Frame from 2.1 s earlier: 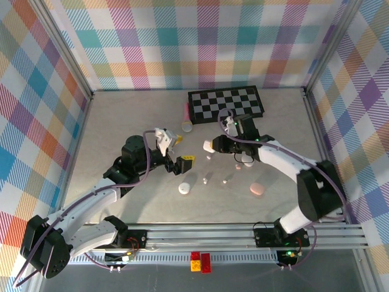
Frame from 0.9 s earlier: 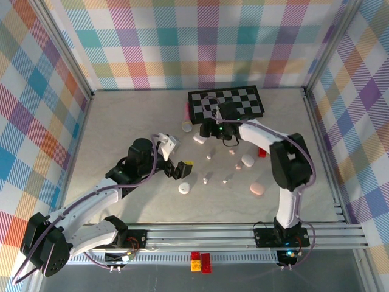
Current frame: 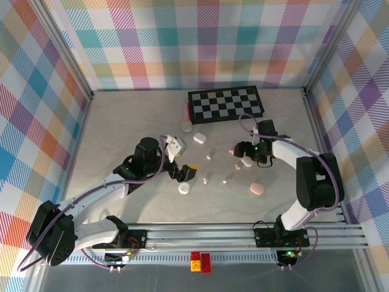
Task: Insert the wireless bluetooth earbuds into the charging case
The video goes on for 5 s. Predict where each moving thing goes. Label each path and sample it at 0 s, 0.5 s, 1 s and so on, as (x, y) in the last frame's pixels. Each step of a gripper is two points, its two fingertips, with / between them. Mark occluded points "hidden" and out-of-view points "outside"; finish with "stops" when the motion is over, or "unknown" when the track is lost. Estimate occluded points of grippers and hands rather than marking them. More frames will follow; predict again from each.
lavender charging case: (247, 161) (244, 162) (243, 162) (241, 158) (231, 157) (215, 160) (199, 162) (197, 164) stops
robot's left gripper: (187, 152)/(198, 168) (187, 151)/(198, 167) (187, 151)/(198, 167) (187, 150)/(199, 167) (186, 149)/(197, 166) (192, 154)/(196, 174) (195, 162)/(196, 177) (197, 162)/(197, 173) (196, 166)/(196, 175) stops
robot's right gripper: (236, 154)/(251, 158) (236, 159)/(248, 161) (237, 164)/(248, 164) (239, 162)/(247, 162) (233, 151)/(240, 149) (214, 158)/(218, 153) (202, 169)/(203, 162) (199, 171)/(200, 164) (200, 173)/(201, 167) (200, 174)/(200, 167) (201, 173)/(202, 161)

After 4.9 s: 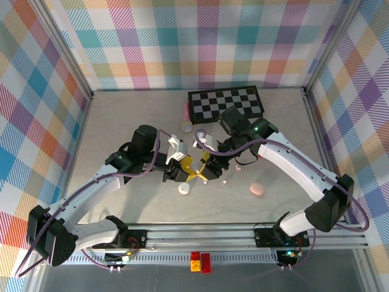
lavender charging case: (196, 165) (197, 165) (196, 159) (192, 146) (188, 133) (185, 128) (181, 127) stops
robot's left gripper: (196, 167)/(196, 174) (195, 167)/(195, 173) (195, 165)/(196, 172) (194, 153)/(195, 159) (189, 137)/(190, 143) (180, 128)/(182, 134) (178, 128)/(180, 135) (178, 130)/(180, 136) (179, 131)/(180, 138) stops
robot's right gripper: (200, 175)/(202, 163) (203, 165)/(207, 151) (206, 157)/(211, 141) (227, 140)/(241, 136) (219, 163)/(232, 166) (207, 158)/(219, 159) (196, 149)/(207, 148) (197, 152)/(206, 150) (202, 163)/(211, 162) (205, 165)/(214, 164) (199, 156)/(207, 156)

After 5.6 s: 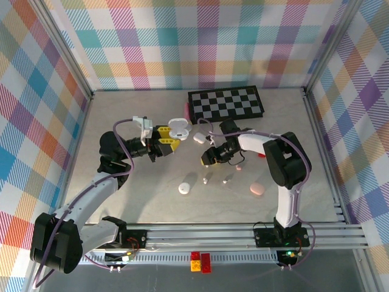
lavender charging case: (179, 129) (179, 128) (179, 128) (179, 128) (179, 128) (180, 130) (182, 132) (190, 137) (195, 140) stops
lavender earbud: hidden hidden hidden hidden hidden hidden hidden (218, 140) (208, 137) (202, 141) (197, 143)
robot's left gripper: (177, 132)/(179, 139) (177, 132)/(179, 139) (177, 132)/(179, 138) (177, 132)/(179, 138) (177, 132)/(179, 138) (177, 132)/(179, 138) (182, 138)/(184, 144) (189, 140)/(190, 147) (193, 143)/(194, 150) stops
robot's right gripper: (202, 164)/(208, 163) (202, 166)/(206, 166) (203, 165)/(205, 166) (215, 159)/(218, 159) (226, 160)/(229, 159) (226, 159)/(230, 158) (222, 146)/(226, 145) (220, 144)/(223, 141) (206, 140)/(209, 137) (200, 141)/(202, 138) (199, 143)/(202, 140)

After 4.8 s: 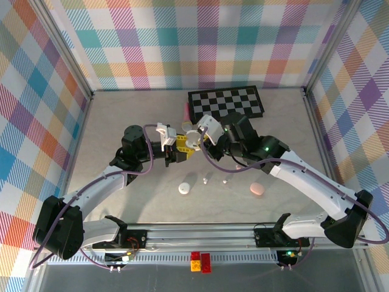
lavender charging case: (194, 140) (194, 140) (195, 139) (189, 131) (184, 125) (183, 125) (182, 125) (180, 123) (168, 113) (160, 108) (157, 106)
lavender earbud: (198, 142) (196, 144) (198, 143) (193, 135) (188, 128) (187, 129) (187, 129) (185, 127) (173, 116) (165, 111) (162, 109)
robot's left gripper: (193, 143)/(194, 150) (193, 143)/(194, 150) (192, 143)/(194, 150) (187, 134)/(189, 141) (182, 129)/(184, 135) (181, 129)/(183, 135) (181, 129)/(183, 135) (179, 127)/(182, 134) (167, 117)/(170, 123) (157, 111)/(160, 117) (157, 111)/(160, 116)
robot's right gripper: (200, 143)/(202, 140) (198, 145)/(201, 140) (199, 145)/(205, 136) (223, 149)/(234, 144) (206, 172)/(217, 173) (198, 175)/(207, 176) (195, 181)/(204, 181) (193, 193)/(202, 192) (196, 193)/(205, 189) (191, 195)/(197, 188) (195, 196)/(199, 190)

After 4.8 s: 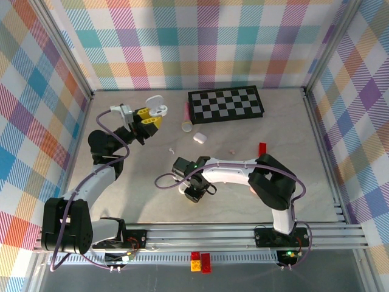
lavender charging case: (157, 106) (156, 107) (157, 109) (156, 110) (156, 110) (156, 110) (156, 110) (156, 110) (158, 111) (164, 113) (169, 115)
lavender earbud: (162, 109) (162, 110) (162, 112) (162, 113) (162, 113) (162, 113) (162, 113) (162, 113) (164, 114) (169, 116) (174, 118)
robot's left gripper: (156, 111)/(160, 116) (156, 112)/(159, 118) (156, 114)/(160, 119) (156, 115)/(159, 121) (156, 115)/(159, 121) (156, 115)/(159, 121) (156, 115)/(159, 121) (156, 115)/(159, 121) (156, 115)/(159, 121) (156, 115)/(159, 120) (166, 118)/(170, 124)
robot's right gripper: (194, 197)/(199, 190) (195, 195)/(198, 190) (197, 190)/(199, 188) (211, 170)/(214, 168) (212, 167)/(217, 163) (211, 169)/(216, 164) (214, 168)/(219, 164) (216, 169)/(220, 166) (217, 168)/(220, 165) (214, 168)/(217, 166) (215, 152)/(219, 151)

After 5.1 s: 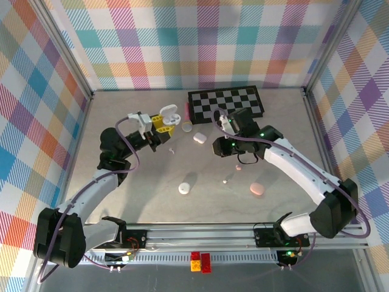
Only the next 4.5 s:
lavender charging case: (170, 115) (187, 122) (201, 126) (210, 127) (210, 124) (210, 123) (210, 123) (210, 123) (210, 125) (210, 127)
lavender earbud: (175, 119) (188, 124) hidden hidden hidden hidden hidden hidden hidden hidden
robot's left gripper: (170, 119)/(174, 125) (188, 127)/(192, 133) (204, 131)/(207, 138) (208, 130)/(211, 137) (208, 127)/(211, 134) stops
robot's right gripper: (214, 149)/(218, 148) (205, 136)/(208, 135) (204, 128)/(206, 128) (205, 126)/(208, 126) (205, 127)/(207, 127) (205, 125)/(208, 126) (206, 126)/(210, 126) (207, 123)/(214, 124) (203, 106)/(212, 107) (207, 117)/(216, 117)

